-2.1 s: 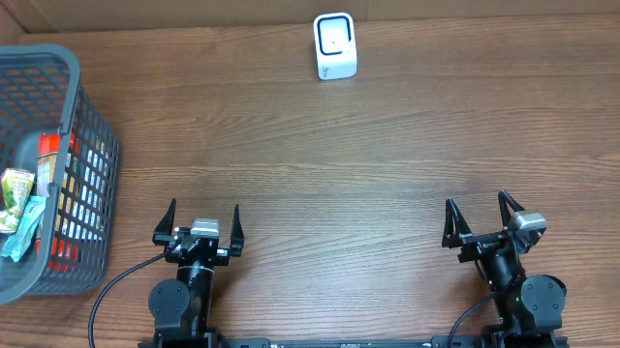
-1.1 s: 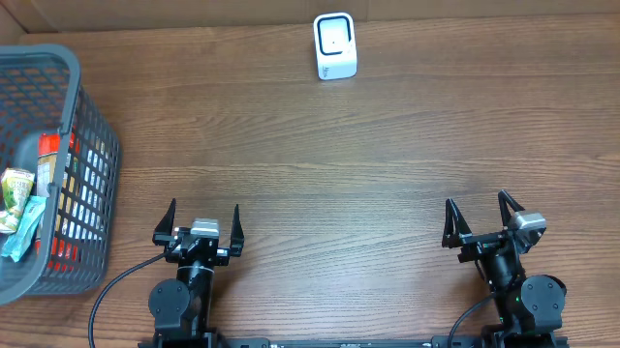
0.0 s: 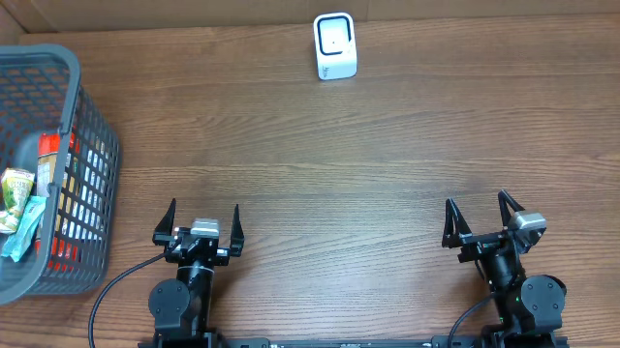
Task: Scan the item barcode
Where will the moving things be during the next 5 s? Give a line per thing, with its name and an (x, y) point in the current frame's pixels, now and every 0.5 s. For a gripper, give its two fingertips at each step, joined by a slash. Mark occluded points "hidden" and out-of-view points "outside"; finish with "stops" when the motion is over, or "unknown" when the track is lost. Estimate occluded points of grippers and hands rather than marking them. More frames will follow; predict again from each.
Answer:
robot's left gripper: (178, 201)/(232, 208) (178, 201)/(232, 208) (178, 201)/(232, 208) (178, 201)/(232, 208) (178, 201)/(232, 208) (178, 201)/(232, 208) (180, 203)/(233, 211) (173, 193)/(231, 206) (158, 156)/(222, 174) (149, 116)/(219, 141) (15, 150)/(88, 119)
robot's right gripper: (450, 200)/(499, 192) (450, 200)/(499, 192) (450, 200)/(499, 192) (456, 197)/(507, 193) (456, 197)/(507, 192) (456, 197)/(507, 193) (455, 198)/(505, 192) (460, 180)/(514, 172) (452, 146)/(506, 139) (433, 143)/(482, 130) (429, 146)/(476, 131)

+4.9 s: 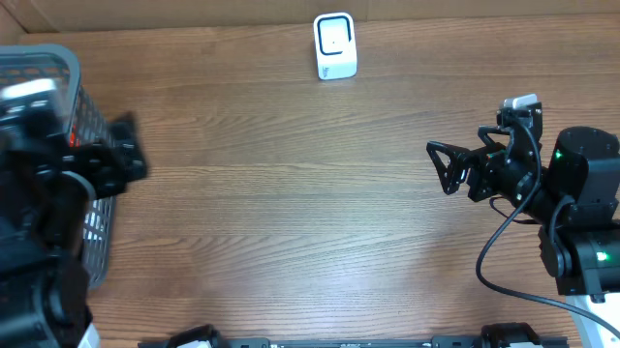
orange spaghetti packet: (58, 202) (58, 202) (58, 202) (58, 202) (58, 202) (58, 202) (58, 202) (58, 201) (50, 191) (16, 153) (15, 116)
teal packet: hidden hidden (24, 228) (24, 228) (24, 228) (24, 228) (24, 228) (25, 228) (31, 230) (37, 232) (40, 233)
robot's left gripper: (49, 137)/(124, 118) outside outside (16, 157)/(57, 131) (39, 173)/(75, 152) (38, 187)/(77, 169) (33, 185)/(73, 168) (43, 189)/(81, 174) (56, 182)/(59, 181) (2, 136)/(6, 134) outside
robot's right gripper: (429, 146)/(477, 131) (429, 147)/(476, 131) (424, 145)/(470, 132) (423, 144)/(468, 133) (423, 143)/(468, 131) (422, 142)/(467, 131) (417, 142)/(461, 134) stops

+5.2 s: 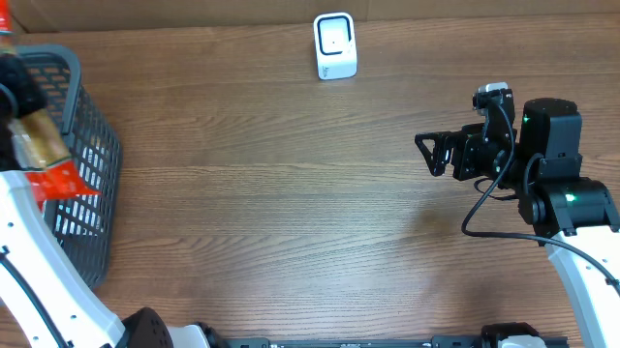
orange spaghetti packet: (27, 102) (135, 124) (243, 147) (309, 174) (309, 187) stops
robot's left gripper: (11, 76)/(16, 74) (173, 75)/(178, 75) (278, 126)/(282, 125) (305, 157)/(313, 156) (292, 128)/(325, 125) (97, 87)/(139, 64) outside outside/(32, 168) (1, 188)/(42, 176) (15, 203)/(53, 195) (10, 197)/(47, 189)

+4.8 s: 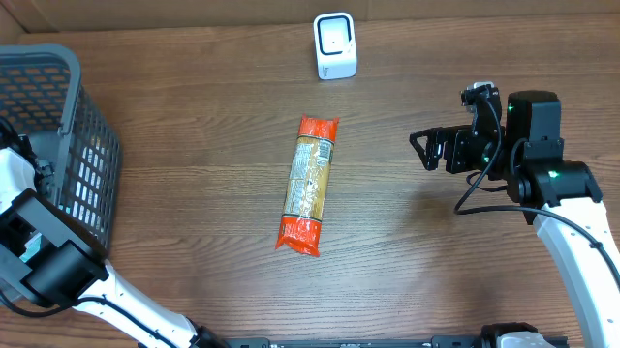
robot's left gripper: (7, 197)/(46, 189) (26, 194)/(28, 194) (33, 191)/(33, 191) outside (101, 96)/(101, 96) (254, 157)/(254, 157) (261, 165)/(279, 161) (219, 98)/(243, 92) (51, 145)/(78, 121) (36, 171)/(57, 146) (48, 175)/(67, 151)

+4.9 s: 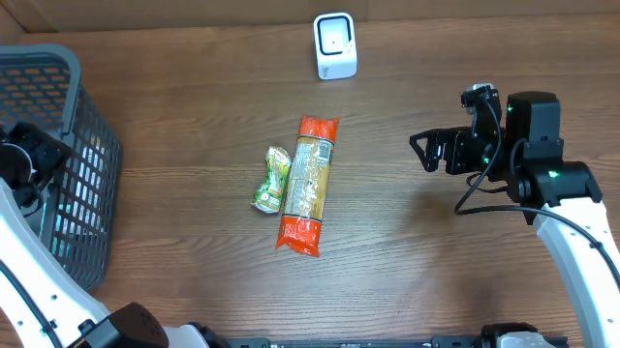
white tube with gold cap: (86, 187) (86, 187) (86, 187) (88, 187) (88, 187) (88, 187) (88, 187) (88, 187) (84, 183) (80, 180) (79, 170)
robot's left gripper: (46, 174)/(65, 150) (54, 179)/(72, 157) (59, 176)/(77, 157) (19, 125)/(42, 103) outside (23, 206)/(54, 181) (56, 180)/(91, 168) (63, 165)/(97, 157) (80, 173)/(110, 166) (91, 173)/(92, 173) (62, 168)/(63, 168)

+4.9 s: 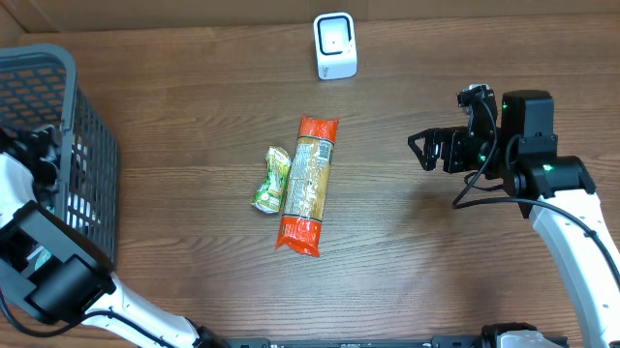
white tube with gold cap: (77, 178) (88, 139) (99, 100) (165, 126) (230, 162) (240, 175) (243, 188) (244, 193) stops
robot's left gripper: (80, 177)/(81, 176) outside (66, 84)/(68, 84) (193, 110)/(194, 110) (233, 159)/(234, 159) (238, 166)/(238, 166) (240, 185)/(245, 184) (233, 176)/(267, 172) (128, 99)/(188, 82) outside/(3, 159) (12, 223)/(54, 190)

